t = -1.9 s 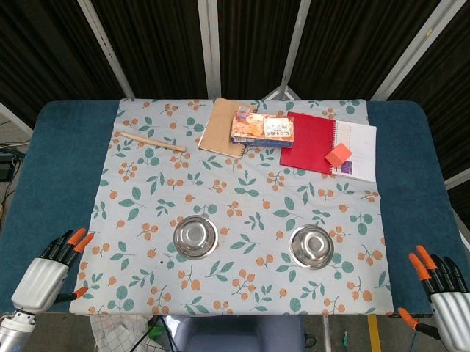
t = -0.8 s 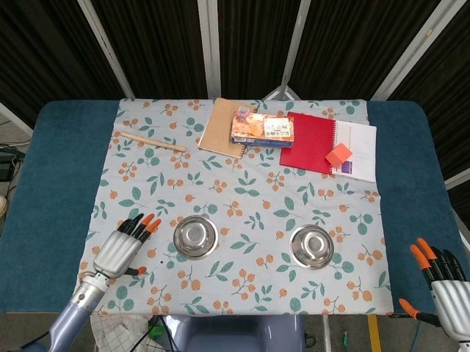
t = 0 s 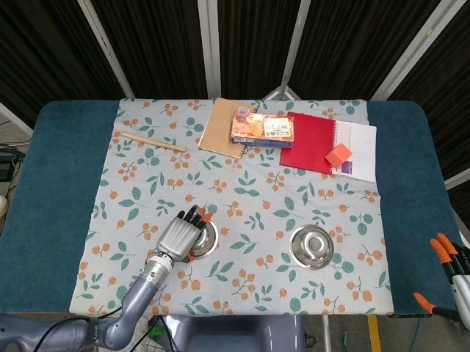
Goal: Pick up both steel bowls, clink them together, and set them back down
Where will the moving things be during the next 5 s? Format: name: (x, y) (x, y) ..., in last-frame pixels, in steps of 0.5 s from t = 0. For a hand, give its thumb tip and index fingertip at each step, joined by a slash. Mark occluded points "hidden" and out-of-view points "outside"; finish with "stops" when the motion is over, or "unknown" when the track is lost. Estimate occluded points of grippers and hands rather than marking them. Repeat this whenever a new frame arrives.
steel bowl: (195, 237) (199, 236) (197, 232) (152, 223) (136, 214) (134, 211) (135, 211) (138, 213) (138, 214) (148, 211) (166, 207)
steel bowl: (311, 246) (311, 246) (311, 246) (311, 246) (311, 246) (311, 246) (311, 246) (315, 249) (316, 249) (317, 238) (329, 214)
left robot hand: (193, 257)/(212, 213) (194, 257)/(214, 221) (190, 253)/(212, 217) (146, 247)/(166, 206) (132, 238)/(149, 195) (131, 235)/(148, 192) (132, 235)/(148, 192) (135, 236)/(152, 194) (135, 237)/(153, 194) (143, 235)/(161, 193) (162, 232)/(175, 192)
right robot hand: (414, 293)/(430, 240) (415, 294)/(433, 241) (406, 292)/(419, 238) (352, 278)/(352, 229) (317, 275)/(309, 228) (304, 271)/(296, 224) (308, 268)/(295, 224) (312, 269)/(301, 227) (313, 268)/(304, 231) (312, 259)/(306, 219) (321, 231)/(326, 190)

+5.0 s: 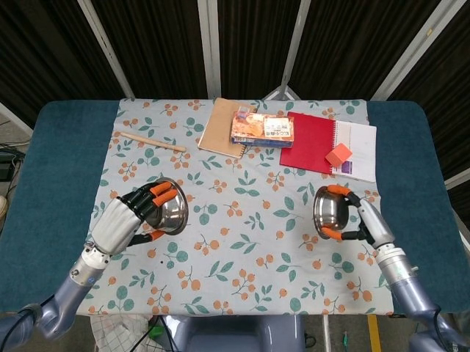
steel bowl: (167, 207) (178, 212) (196, 215) (219, 225) (235, 229) (244, 238) (235, 237) (247, 241) (248, 243) (237, 240) (219, 224)
steel bowl: (330, 213) (330, 202) (309, 219) (285, 227) (266, 235) (263, 245) (278, 232) (268, 237) (261, 245) (287, 229) (314, 215)
left robot hand: (164, 232)/(176, 192) (174, 237)/(185, 201) (190, 240)/(203, 207) (210, 248)/(227, 217) (224, 253)/(244, 222) (230, 260)/(254, 231) (221, 258)/(245, 232) (228, 262)/(256, 237) (230, 265)/(258, 241) (221, 261)/(249, 236) (208, 247)/(232, 215)
right robot hand: (322, 229)/(328, 188) (330, 211)/(330, 177) (314, 228)/(304, 193) (288, 236)/(277, 199) (268, 244)/(258, 207) (267, 255)/(258, 214) (286, 241)/(279, 203) (274, 249)/(264, 210) (266, 255)/(258, 214) (290, 239)/(282, 200) (311, 234)/(307, 192)

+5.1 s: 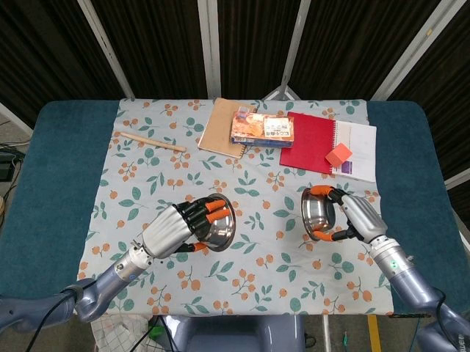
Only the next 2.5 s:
steel bowl: (216, 222) (197, 231) (194, 234) (195, 237) stops
steel bowl: (318, 213) (327, 221) (318, 230) (309, 238) stops
left robot hand: (206, 245)/(229, 212) (192, 252)/(214, 216) (190, 254)/(211, 214) (195, 257)/(211, 212) (183, 266)/(187, 213) (151, 274)/(151, 216)
right robot hand: (314, 233)/(311, 191) (322, 240)/(316, 205) (313, 248)/(307, 207) (303, 252)/(300, 208) (320, 247)/(323, 206) (356, 245)/(359, 204)

